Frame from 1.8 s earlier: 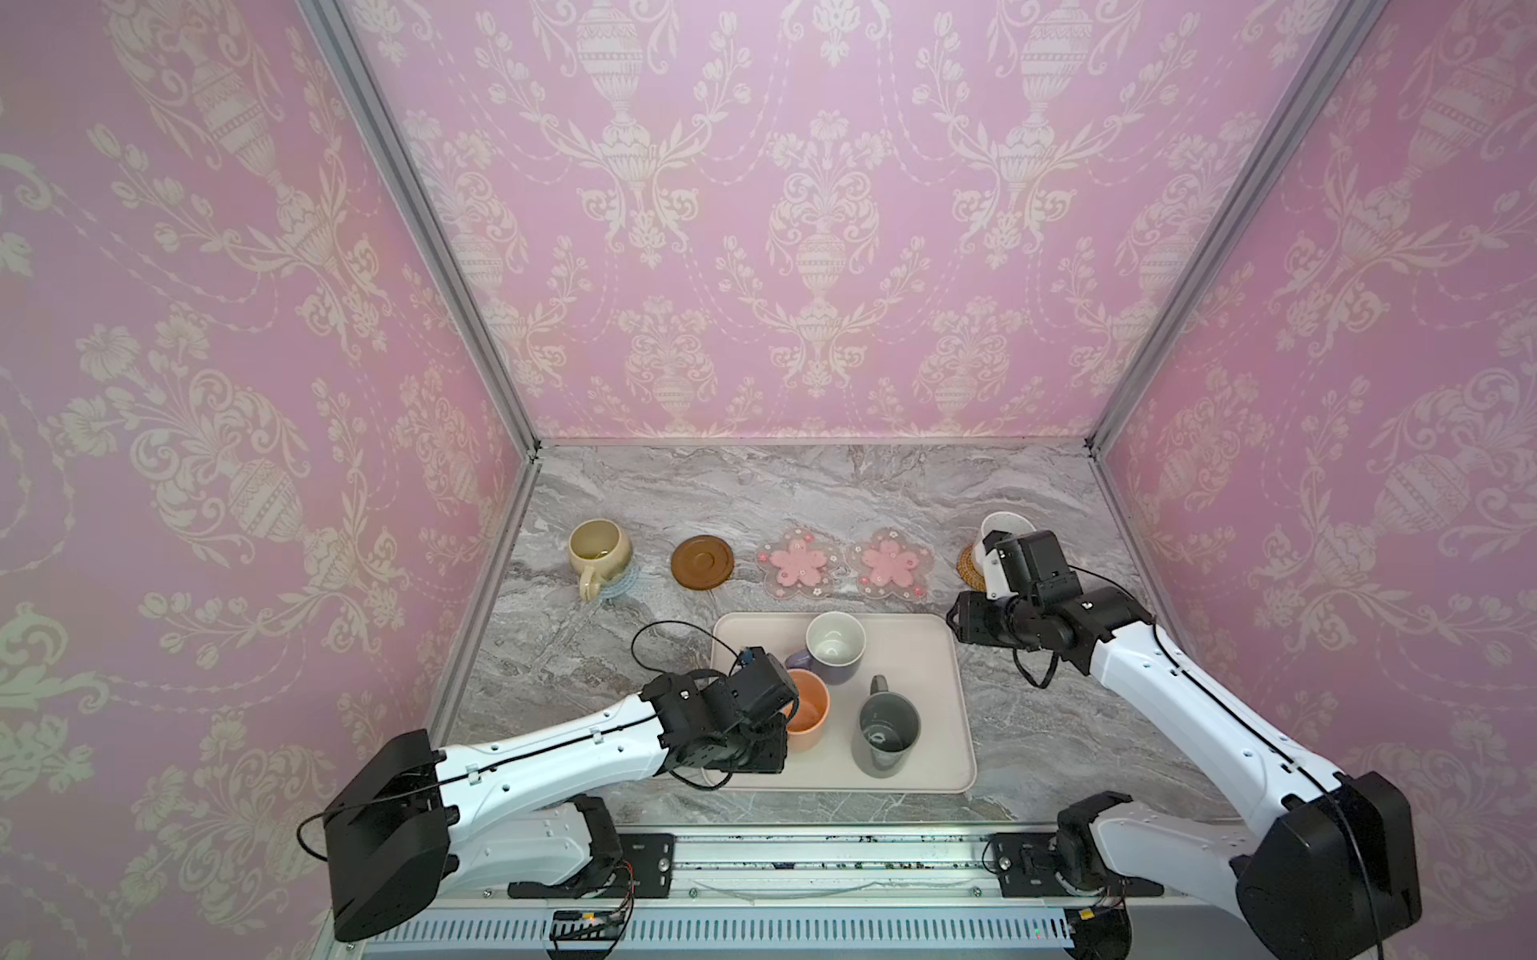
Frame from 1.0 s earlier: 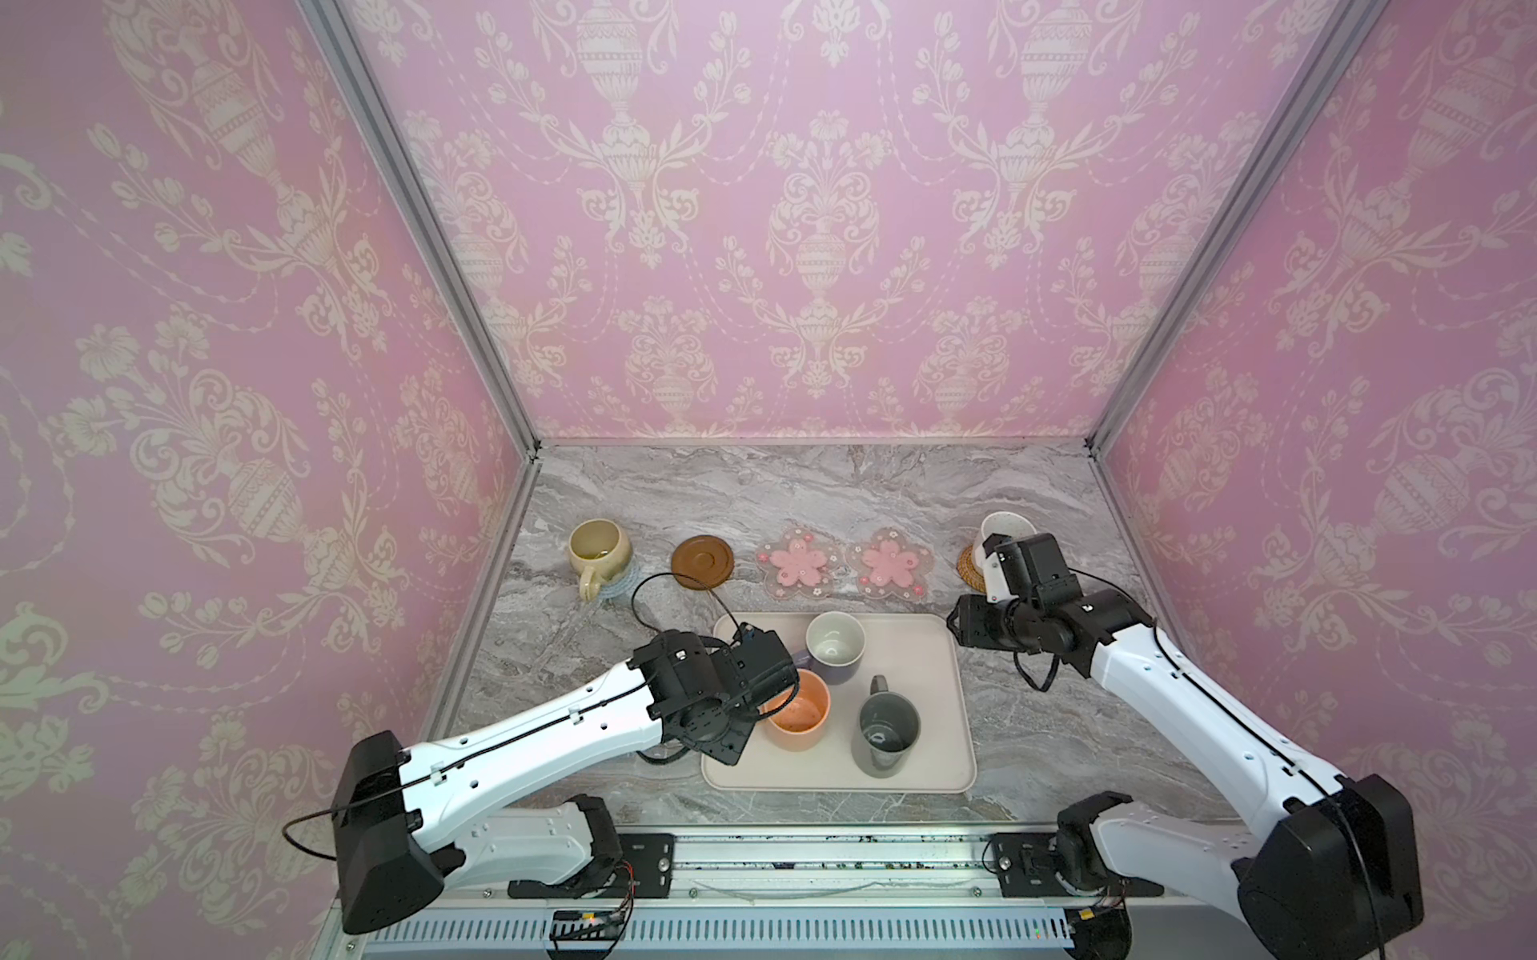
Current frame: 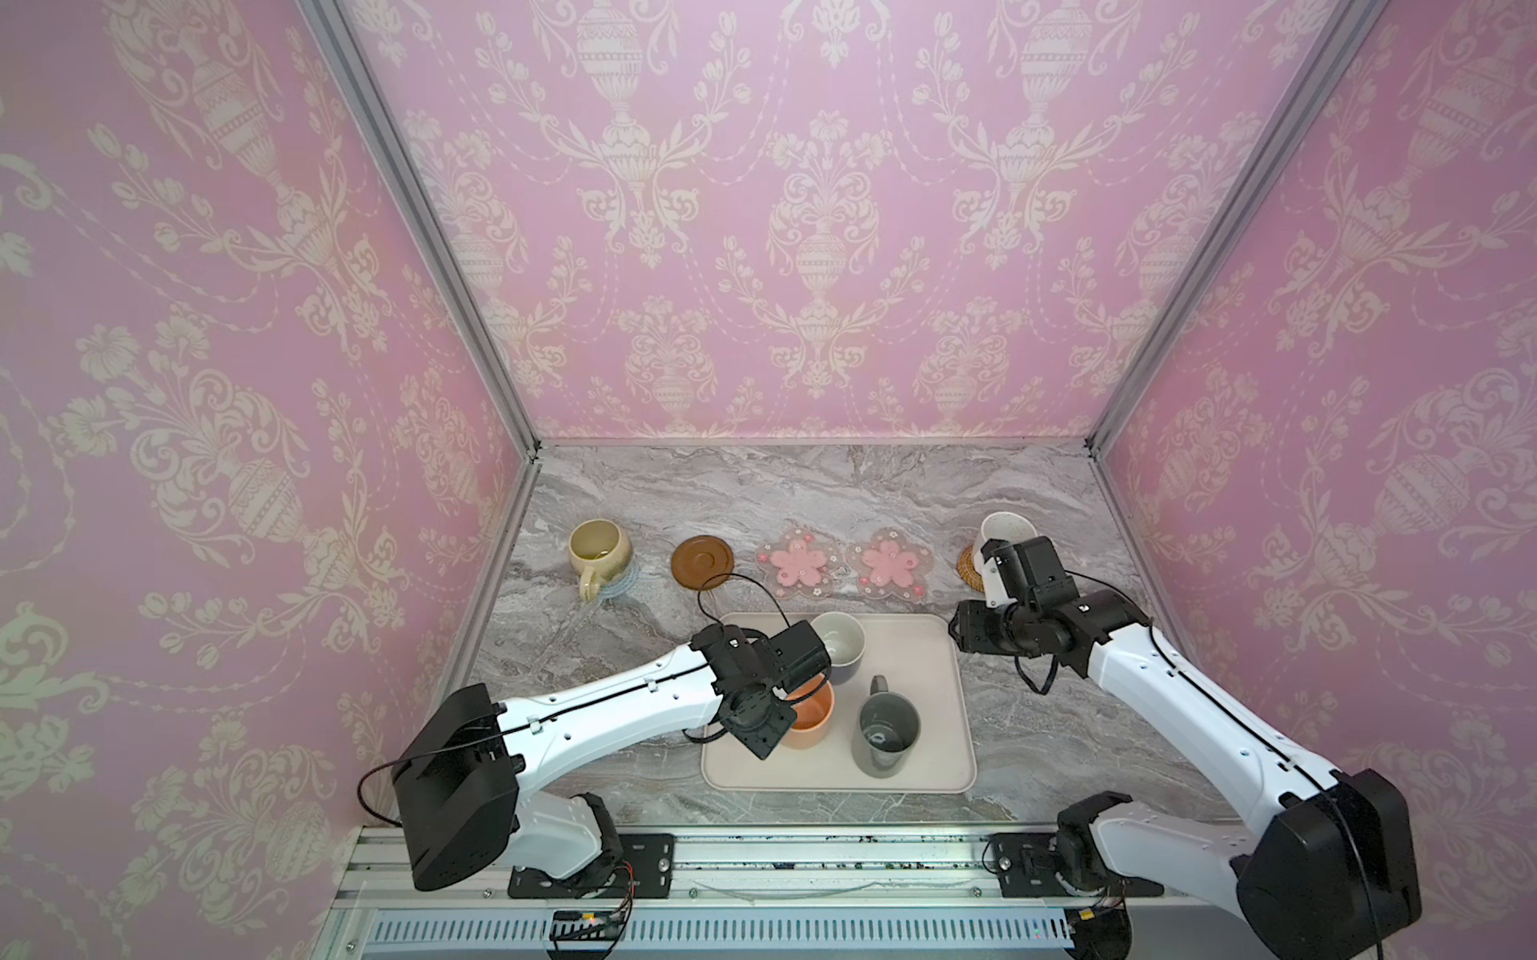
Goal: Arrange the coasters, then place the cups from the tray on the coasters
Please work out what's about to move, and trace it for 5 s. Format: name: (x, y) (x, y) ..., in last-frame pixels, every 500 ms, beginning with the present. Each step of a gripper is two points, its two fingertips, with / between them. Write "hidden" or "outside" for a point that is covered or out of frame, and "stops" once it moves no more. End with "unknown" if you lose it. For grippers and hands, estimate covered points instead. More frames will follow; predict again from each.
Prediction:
orange mug: (804, 710) (811, 710) (816, 708) (819, 703) (810, 700) (788, 695) (760, 663) (733, 621) (719, 583) (710, 559) (702, 544)
robot's left gripper: (742, 711)/(770, 736) (767, 723)/(788, 741) (779, 731)/(799, 746) (785, 730)/(796, 738) (776, 731)/(787, 738) (742, 733)/(753, 740) (719, 704)/(731, 710) (704, 664)/(716, 667) (706, 628)/(717, 630) (695, 604)/(707, 605) (696, 577)/(707, 578)

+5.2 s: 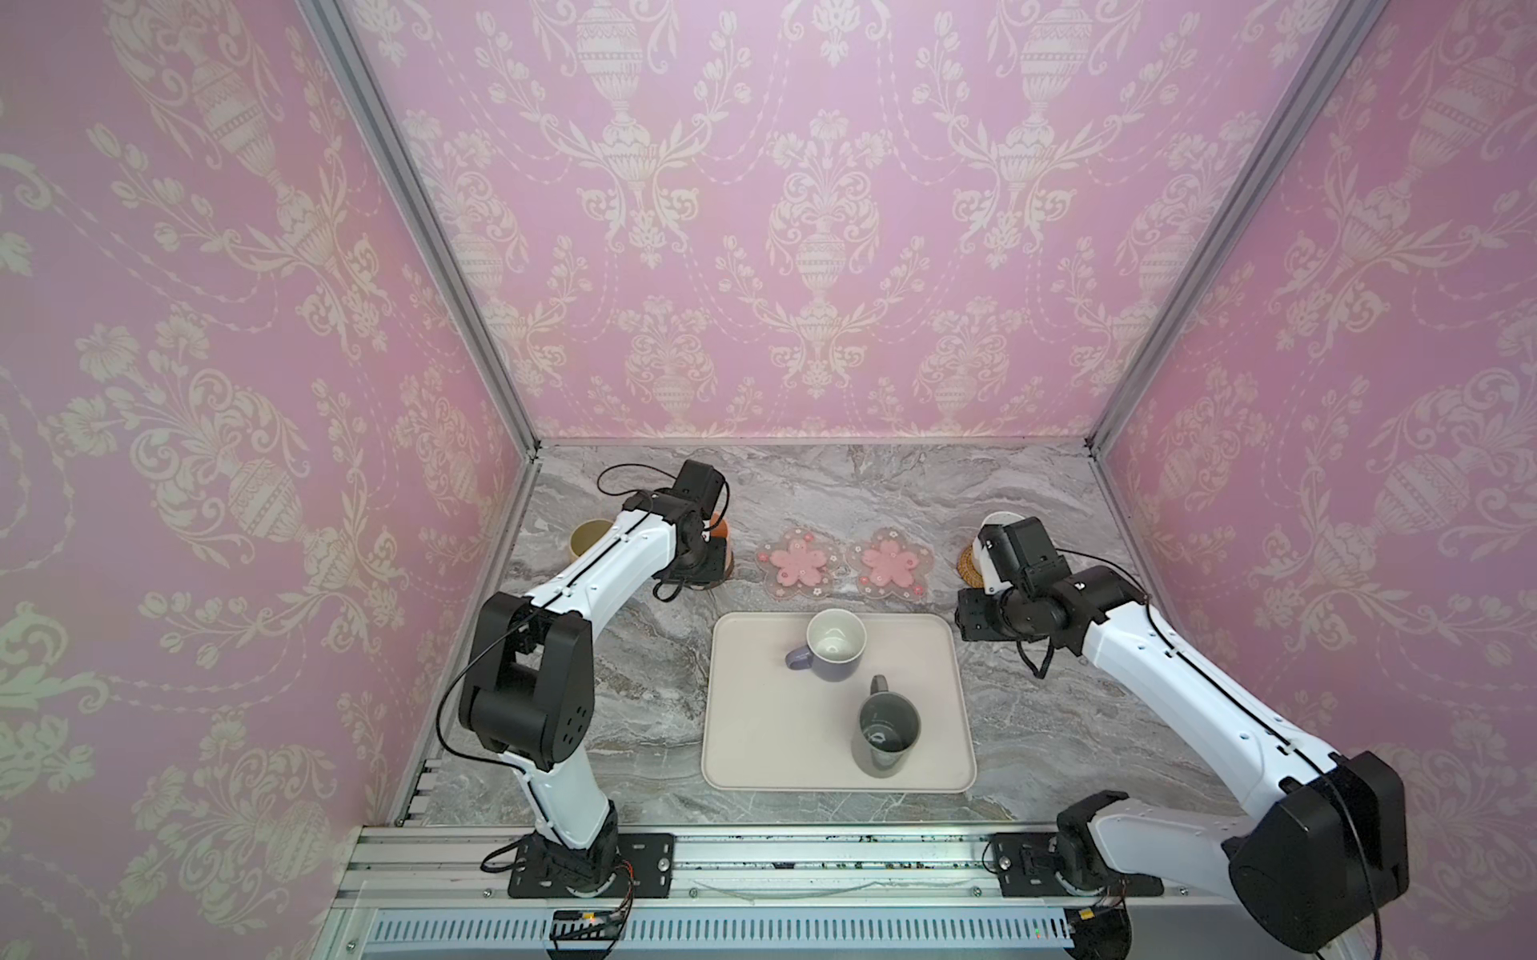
robot's left gripper: (693, 574)/(704, 575) (692, 570)/(702, 570) (690, 572)/(700, 573) (690, 576)/(700, 576) (690, 576)/(701, 576) (691, 580)/(702, 580) (691, 580)/(702, 580) (687, 582)/(700, 582) (680, 584)/(701, 584) (665, 582)/(688, 582) (650, 599)/(672, 598)
robot's right gripper: (956, 618)/(990, 618) (956, 622)/(989, 620) (956, 622)/(989, 620) (956, 622)/(989, 621) (955, 621)/(989, 621) (952, 622)/(986, 622) (952, 621)/(986, 622) (952, 622)/(986, 622) (954, 623)/(988, 623) (954, 622)/(989, 623) (926, 639)/(957, 636)

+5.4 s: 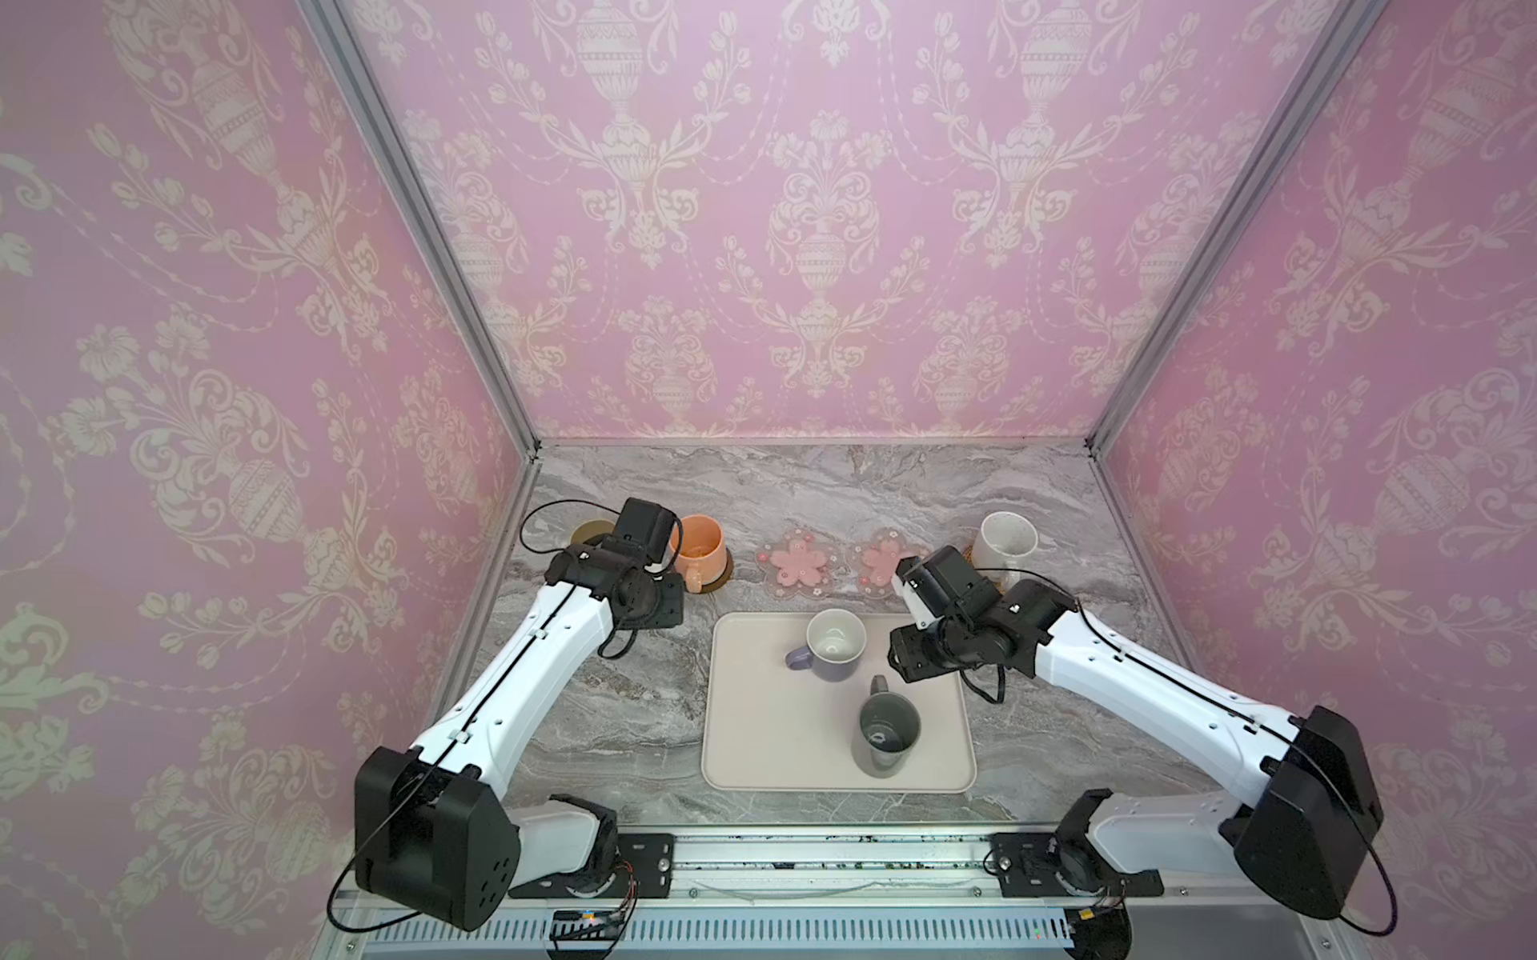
dark grey mug: (886, 730) (886, 730) (891, 737) (905, 739) (915, 744) (917, 744) (917, 744) (917, 744) (915, 744) (898, 734) (878, 722)
robot's left gripper: (646, 611)/(669, 609) (644, 616)/(666, 615) (644, 616)/(667, 615) (649, 618)/(671, 616) (660, 619)/(682, 619) (671, 616)/(693, 616) stops
robot's right gripper: (890, 660)/(920, 652) (861, 680)/(888, 667) (877, 683)/(902, 670) (919, 685)/(947, 676) (938, 698)/(967, 691) (961, 695)/(995, 696) (991, 703)/(1018, 714) (977, 747)/(995, 754) (945, 771)/(963, 776) (919, 768)/(937, 774) (897, 747)/(915, 753)

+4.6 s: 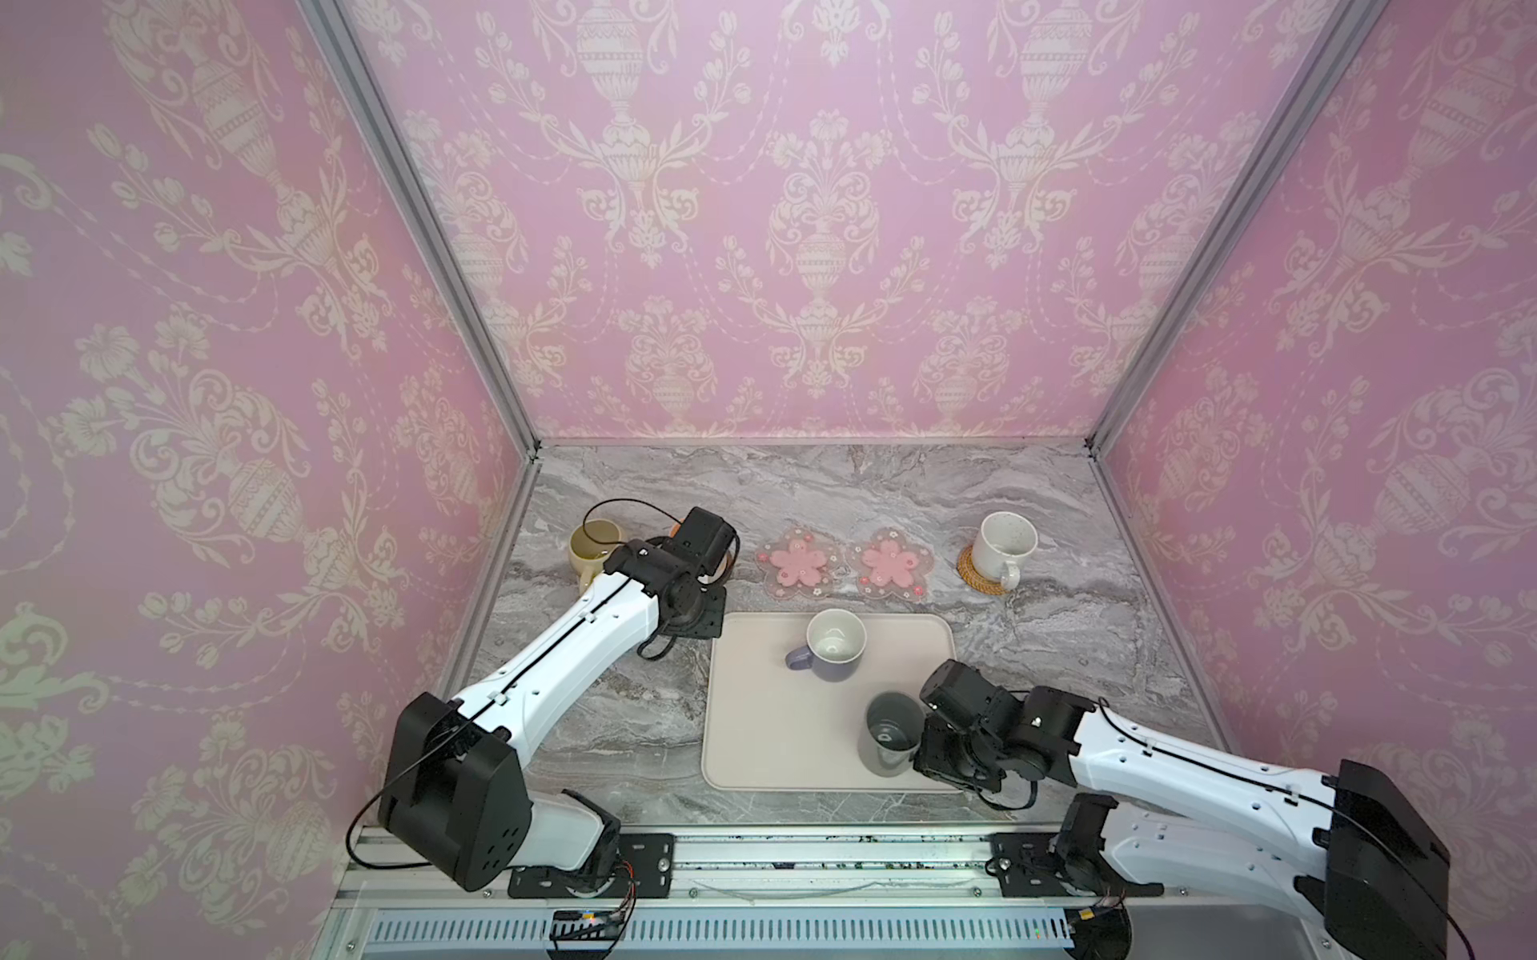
robot's right gripper: (915, 765)/(932, 771) (900, 742)/(919, 747) (942, 725)/(965, 732) (930, 676)/(955, 682) (909, 681)/(933, 686) (912, 694)/(936, 700) (922, 711)/(945, 717) (915, 724)/(938, 729) (916, 720)/(941, 725) (940, 717)/(967, 721) (915, 748)/(942, 744)

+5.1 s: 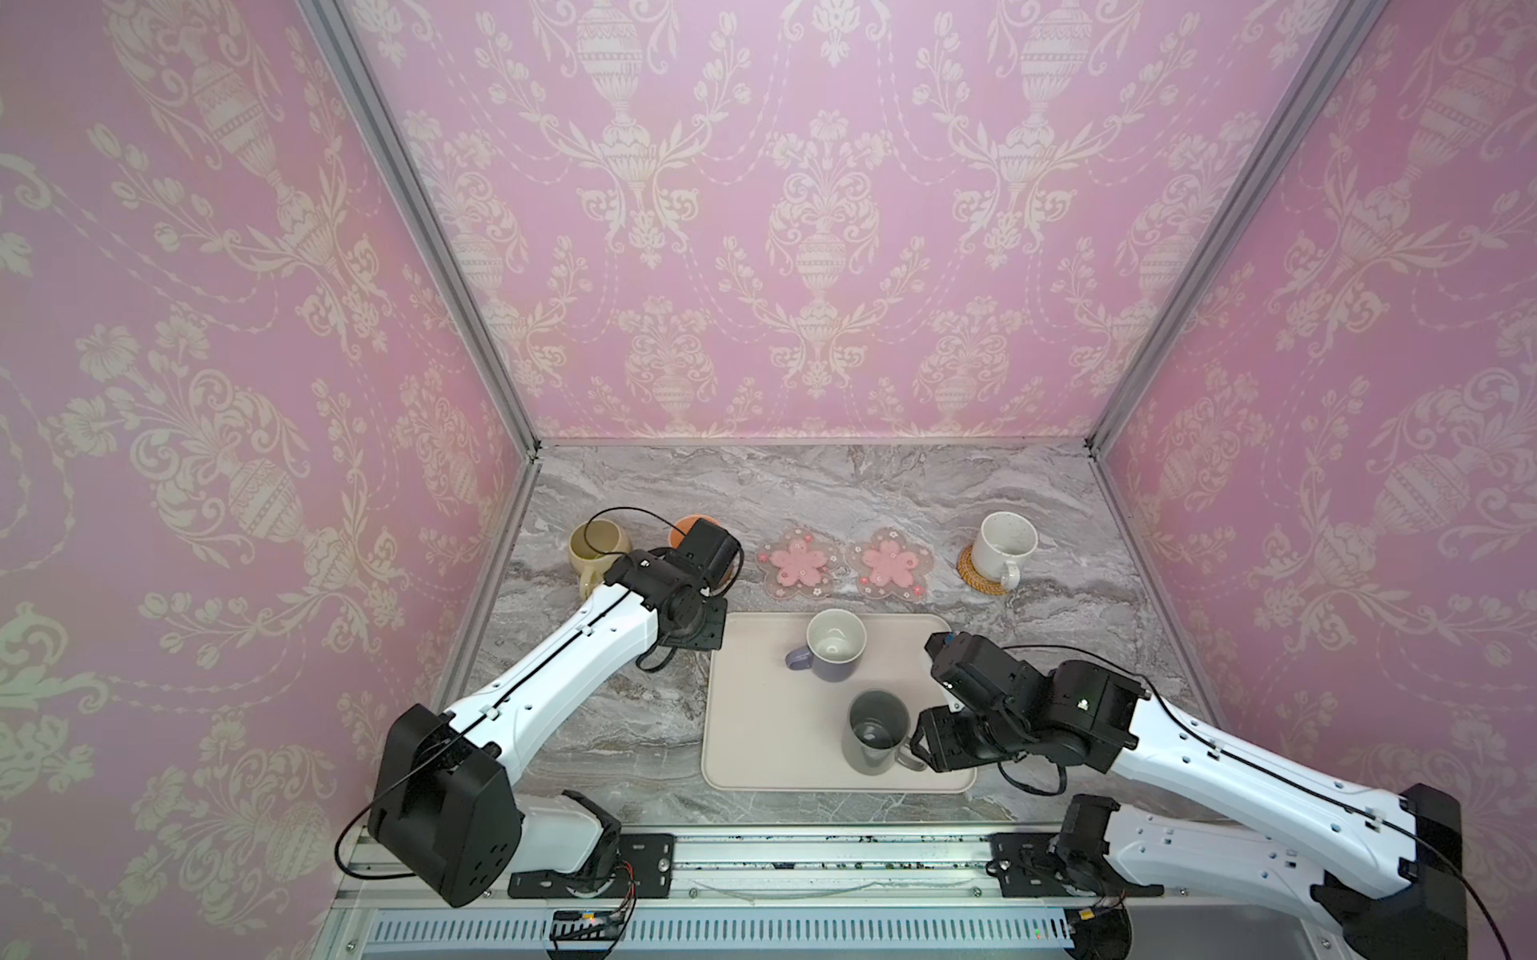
dark grey mug: (879, 732) (879, 730) (874, 727) (869, 725) (867, 724) (866, 723) (876, 714) (906, 691) (935, 669) (934, 636) (925, 600)
robot's right gripper: (912, 748)/(939, 743) (901, 757)/(929, 744) (896, 759)/(924, 744) (876, 766)/(899, 751) (872, 761)/(885, 751) (875, 758)/(881, 754) (888, 754)/(894, 750) (924, 734)/(931, 731) (950, 705)/(958, 704) (951, 674)/(958, 673) (934, 642)/(941, 640)

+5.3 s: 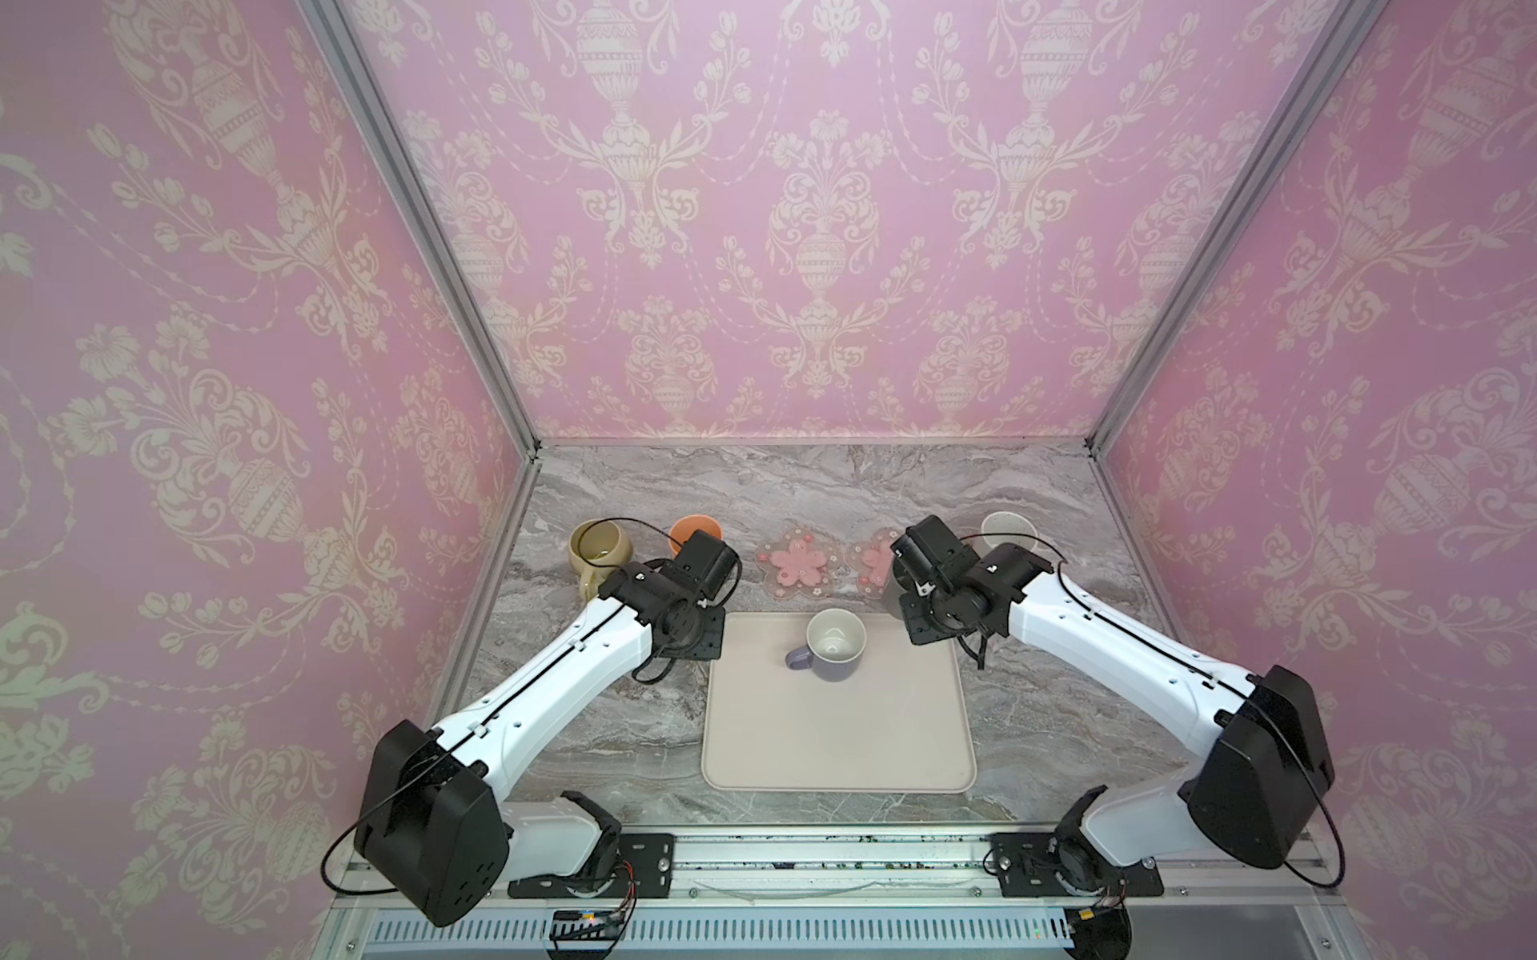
dark grey mug: (920, 578) (912, 556) (906, 541) stops
robot's left gripper: (681, 640)/(703, 642) (669, 652)/(692, 652) (662, 659)/(686, 658) (660, 663)/(684, 662) (664, 664)/(687, 663) (668, 663)/(691, 662) (671, 663)/(694, 662) (672, 663)/(695, 663) (689, 666)/(712, 666) (716, 658)/(737, 660) (734, 662)/(754, 664)
robot's right gripper: (923, 618)/(930, 616) (916, 589)/(923, 587) (908, 575)/(914, 574) (908, 575)/(915, 574) (908, 573)/(915, 572) (905, 576)/(911, 574) (902, 567)/(908, 566) (901, 572)/(907, 571) (894, 568)/(915, 566) (916, 568)/(940, 566) (944, 594)/(970, 592)

